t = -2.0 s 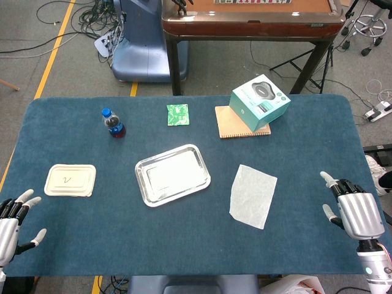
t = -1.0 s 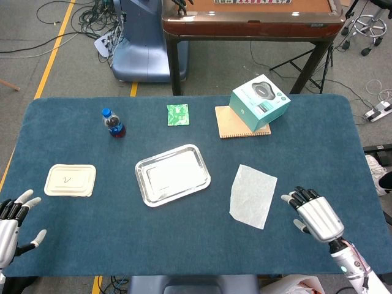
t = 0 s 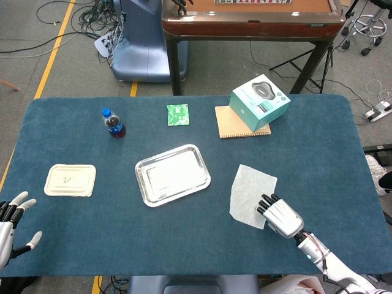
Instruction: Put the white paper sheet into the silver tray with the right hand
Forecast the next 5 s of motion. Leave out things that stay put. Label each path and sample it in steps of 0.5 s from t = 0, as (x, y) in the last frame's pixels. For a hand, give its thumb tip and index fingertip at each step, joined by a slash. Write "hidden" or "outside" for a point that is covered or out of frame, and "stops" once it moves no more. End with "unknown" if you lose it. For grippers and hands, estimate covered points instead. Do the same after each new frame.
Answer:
white paper sheet: (253, 196) (253, 196) (251, 193) (245, 185) (247, 174) (236, 165) (213, 159) (191, 151) (173, 159) (168, 168) (177, 171)
left robot hand: (40, 233)/(35, 201) (39, 234)/(34, 202) (38, 235)/(32, 203) (38, 236)/(33, 204) (39, 235)/(34, 203) (41, 236)/(36, 203) (37, 238)/(32, 206) (29, 241)/(23, 209) (27, 243)/(20, 211) (28, 244)/(22, 212) (32, 243)/(26, 211)
right robot hand: (269, 224)/(255, 208) (266, 220)/(255, 207) (261, 215)/(253, 205) (253, 208)/(246, 198) (251, 183)/(248, 175) (237, 164)/(234, 157) (208, 157)/(203, 150) (188, 146)/(183, 140) (168, 166)/(162, 160) (165, 180)/(159, 175) (171, 187)/(166, 181)

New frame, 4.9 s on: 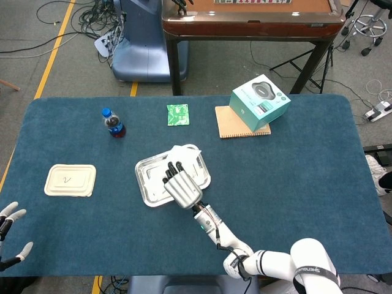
white paper sheet: (175, 170) (186, 174) (181, 173) (177, 174) (174, 177) stops
left robot hand: (31, 243)/(25, 211) (35, 242)/(29, 210) (33, 243)/(27, 211) (32, 244)/(25, 212) (32, 244)/(25, 212) (32, 244)/(27, 212) (31, 245)/(25, 212) (28, 246)/(22, 214) (26, 248)/(19, 215) (24, 248)/(16, 216) (22, 249)/(14, 217)
right robot hand: (170, 187)/(164, 181) (176, 188)/(172, 182) (170, 190)/(164, 178) (168, 191)/(159, 173) (174, 188)/(160, 167) (174, 189)/(160, 171) (169, 193)/(158, 180) (168, 193)/(159, 179) (165, 193)/(155, 179) (162, 192)/(152, 177) (160, 191)/(150, 175)

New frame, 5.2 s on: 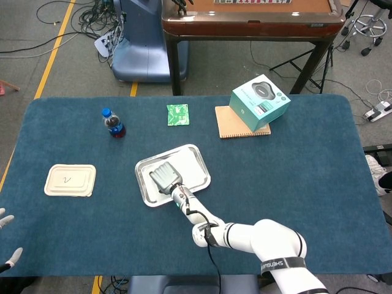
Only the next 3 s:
left robot hand: (21, 249)/(13, 217) (18, 250)/(10, 217) (18, 250)/(10, 217) (19, 247)/(10, 216) (26, 241)/(19, 209) (31, 232)/(24, 200) (34, 228)/(26, 196)
right robot hand: (160, 190)/(150, 174) (158, 188)/(149, 172) (157, 188)/(147, 171) (159, 188)/(146, 170) (202, 171)/(191, 151) (258, 162)/(252, 140) (303, 178)/(299, 149)

